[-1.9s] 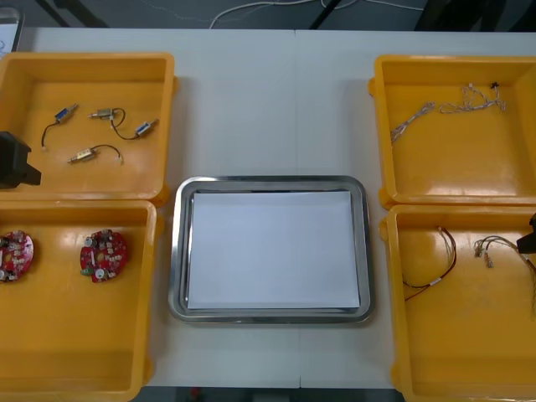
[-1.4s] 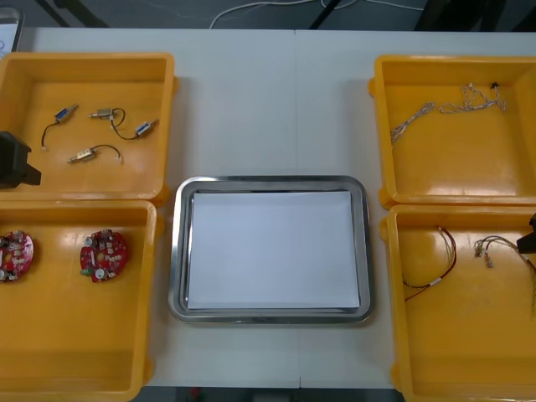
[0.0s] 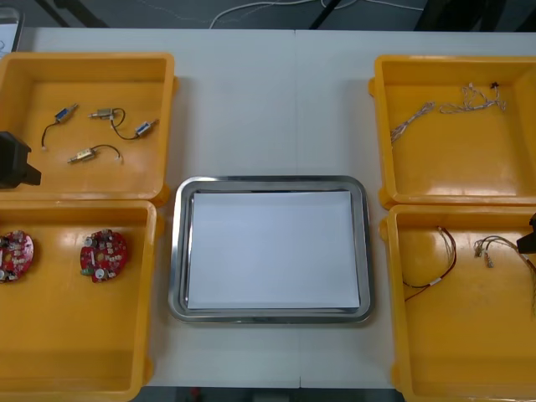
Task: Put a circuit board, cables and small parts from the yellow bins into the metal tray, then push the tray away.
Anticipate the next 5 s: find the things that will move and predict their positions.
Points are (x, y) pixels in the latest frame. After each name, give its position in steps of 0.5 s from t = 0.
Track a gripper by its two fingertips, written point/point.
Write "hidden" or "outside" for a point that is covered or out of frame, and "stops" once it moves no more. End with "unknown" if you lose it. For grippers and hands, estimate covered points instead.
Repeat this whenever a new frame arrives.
robot's left gripper: (37, 180)/(3, 183) (37, 180)/(3, 183) (37, 180)/(3, 183) (40, 188)/(7, 191) (44, 203)/(11, 206) (20, 218)/outside (2, 242)/outside outside outside outside (8, 248)/outside
robot's right gripper: (520, 249)/outside (520, 249)/outside (520, 249)/outside (520, 250)/outside (512, 251)/outside (490, 248)/(519, 265) (481, 245)/(502, 271) (468, 248)/(482, 277) (448, 258)/(459, 287) (439, 274)/(450, 303) (429, 267)/(439, 295)

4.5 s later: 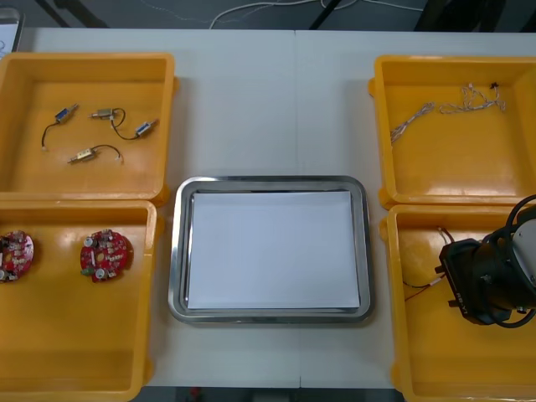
round red circuit board: (11, 256) (11, 256) (11, 256) (11, 256) (11, 256) (11, 256) (11, 256) (11, 256) (13, 254) (14, 253) (24, 258)
multicoloured wire harness: (435, 266) (435, 266) (435, 266) (435, 266) (435, 268) (447, 268) (464, 264) (490, 251) (498, 253) (495, 259) (484, 262)
robot's left gripper: outside (8, 248)/outside (7, 266)/outside (9, 274)/outside (19, 275)/outside (16, 270)/outside (18, 271)/outside (17, 269)/outside (10, 271)/(1, 274) (11, 270)/(2, 273) (17, 275)/(8, 278)
robot's right gripper: (439, 274)/(450, 303) (429, 267)/(439, 295) (421, 269)/(430, 295) (423, 280)/(424, 283) (424, 286)/(424, 287) (447, 289)/(448, 290) (476, 270)/(476, 271) (505, 256)/(506, 256) (519, 255)/(520, 255) (512, 257)/(512, 256) (497, 261)/(498, 261)

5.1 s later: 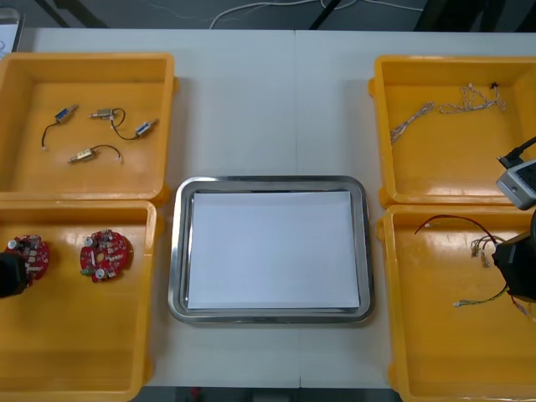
round red circuit board: (26, 260) (44, 288) (50, 296) (52, 300) (56, 298) (67, 295) (74, 296) stops
robot's left gripper: (21, 278)/(12, 281) (40, 308)/(30, 310) (49, 321)/(39, 323) (48, 321)/(38, 323) (52, 319)/(43, 321) (65, 312)/(54, 315) (76, 312)/(48, 319) (66, 305)/(37, 312) (47, 294)/(17, 291) (48, 296)/(23, 283) (55, 300)/(39, 277)

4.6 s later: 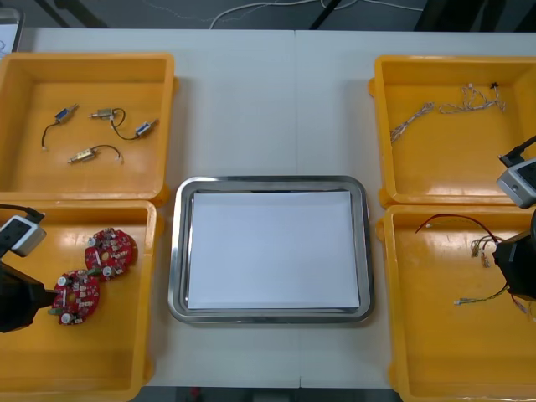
robot's left gripper: (55, 297)/(31, 284) (51, 299)/(36, 276) (17, 305)/(11, 276) (25, 294)/(20, 265) (28, 309)/(23, 281) (36, 321)/(31, 296) (49, 326)/(45, 301) (53, 327)/(50, 306) (54, 324)/(52, 311) (53, 319)/(53, 317) (46, 320)/(46, 317)

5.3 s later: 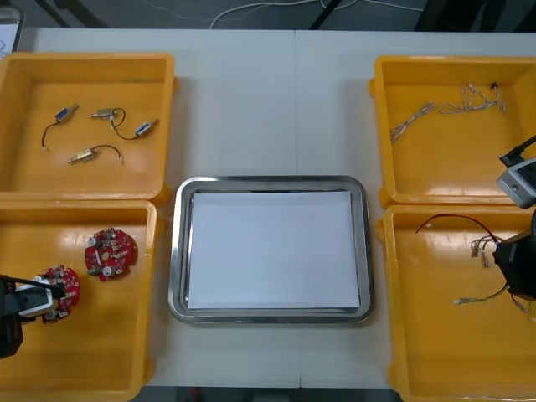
round red circuit board: (55, 294) (47, 278) (50, 265) (54, 252) (57, 239) (93, 238) (130, 236) (162, 237) (184, 237) (200, 233) hidden
robot's left gripper: (32, 315)/(31, 313) (23, 300)/(22, 298) (28, 288)/(26, 286) (28, 284)/(27, 282) (54, 277)/(52, 275) (95, 269)/(93, 268) (135, 268)/(133, 268) (169, 271)/(166, 270) (191, 276)/(189, 275) (213, 270)/(210, 270) (223, 283)/(221, 283)

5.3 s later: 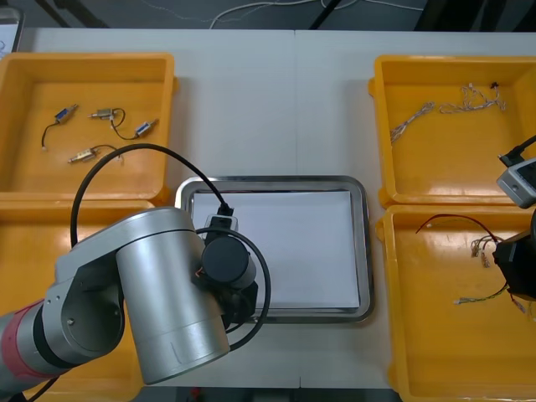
multicoloured wire harness: (482, 262) (482, 262) (482, 262) (482, 262) (482, 262) (482, 262) (482, 262) (482, 262) (477, 261) (448, 263) (399, 268)
robot's left gripper: (223, 296)/(221, 296) (214, 301)/(211, 301) (215, 303)/(213, 303) (216, 302)/(214, 301) (219, 300)/(216, 300) (218, 302)/(216, 302) (231, 300)/(207, 299) (243, 293)/(213, 290) (226, 255)/(195, 253) (161, 205)/(129, 208) (97, 187)/(66, 184)
robot's right gripper: (498, 259)/(498, 259) (498, 259)/(498, 259) (498, 259)/(498, 259) (498, 259)/(498, 259) (498, 259)/(498, 259) (498, 259)/(498, 259) (498, 259)/(498, 259) (498, 259)/(498, 259) (499, 256)/(500, 255) (467, 259)/(468, 258) (400, 259)/(400, 258)

